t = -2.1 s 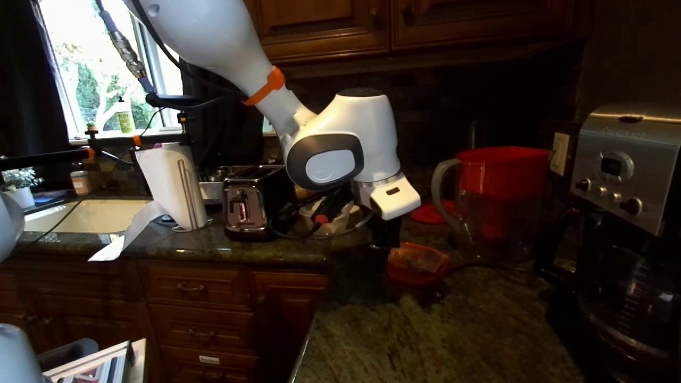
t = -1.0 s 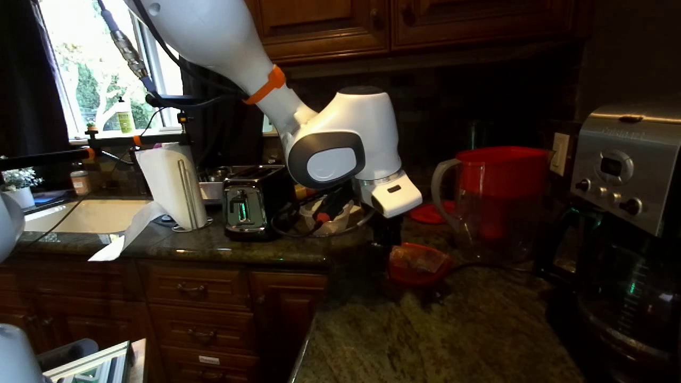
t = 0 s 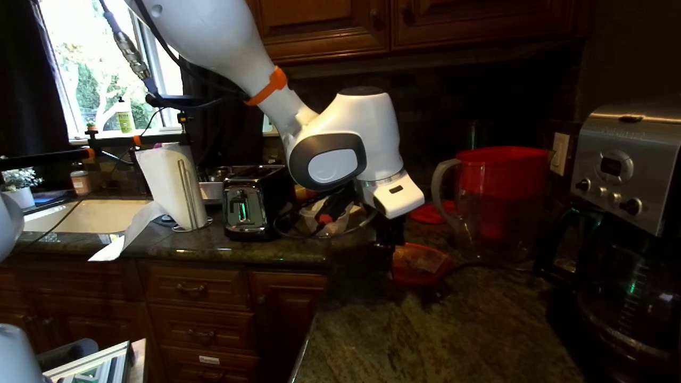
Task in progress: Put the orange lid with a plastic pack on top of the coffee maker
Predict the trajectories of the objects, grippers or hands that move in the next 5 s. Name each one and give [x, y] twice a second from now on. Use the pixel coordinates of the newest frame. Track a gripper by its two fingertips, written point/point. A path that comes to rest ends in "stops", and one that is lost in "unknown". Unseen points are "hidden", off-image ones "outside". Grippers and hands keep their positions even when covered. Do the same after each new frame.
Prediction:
orange lid: [417, 267] [417, 267] [417, 267] [417, 267] [417, 267] [417, 267] [416, 266] [414, 260] [415, 249] [427, 251] [437, 263]
colorful plastic pack: [418, 259] [418, 259] [418, 259] [418, 259] [418, 259] [418, 258] [419, 257] [418, 252] [421, 241] [431, 243] [440, 255]
gripper: [390, 276]/[399, 246] [391, 276]/[400, 246] [396, 272]/[405, 241] [398, 277]/[409, 246] [390, 284]/[396, 267] [394, 281]/[397, 272] [403, 279]/[405, 273] [404, 275]/[404, 273] [407, 257]/[407, 255] [412, 264]/[413, 261] [408, 276]/[410, 273]

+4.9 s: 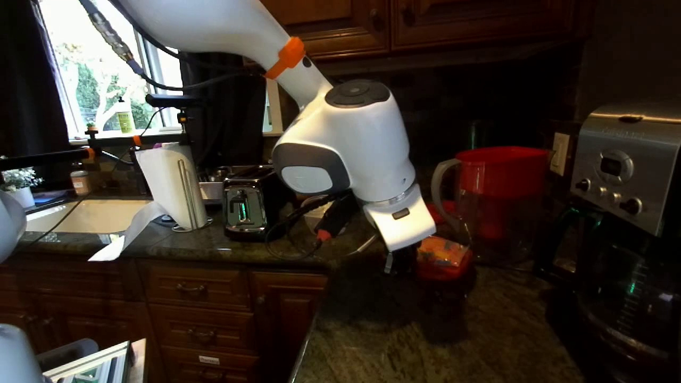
orange lid: [438, 262] [432, 267] [408, 263] [416, 248] [424, 234] [441, 209] [465, 172] [492, 120] [535, 65] [558, 51] [615, 26]
colorful plastic pack: [442, 253] [436, 260] [411, 255] [419, 241] [427, 227] [444, 201] [468, 163] [497, 109] [542, 54] [566, 39] [620, 14]
gripper: [411, 273]/[412, 270] [396, 282]/[398, 278] [374, 275]/[376, 272] [385, 253]/[387, 250] [387, 248]/[388, 245] [410, 220]/[411, 217] [428, 186]/[430, 182] [445, 138]/[447, 134] [479, 78]/[483, 74] [496, 69]/[500, 64] [547, 46]/[552, 41]

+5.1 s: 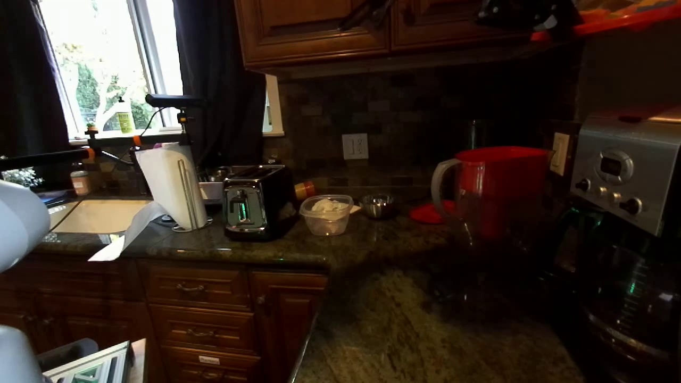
orange lid: [633, 18] [660, 21] hidden hidden hidden hidden [671, 90] [668, 91] stops
gripper: [573, 36]/[578, 31] [646, 30]/[653, 24] outside outside outside [666, 88]/outside [650, 76]/outside [652, 48]/outside [601, 101]/[675, 50] [594, 105]/[666, 56] [598, 107]/[663, 63]

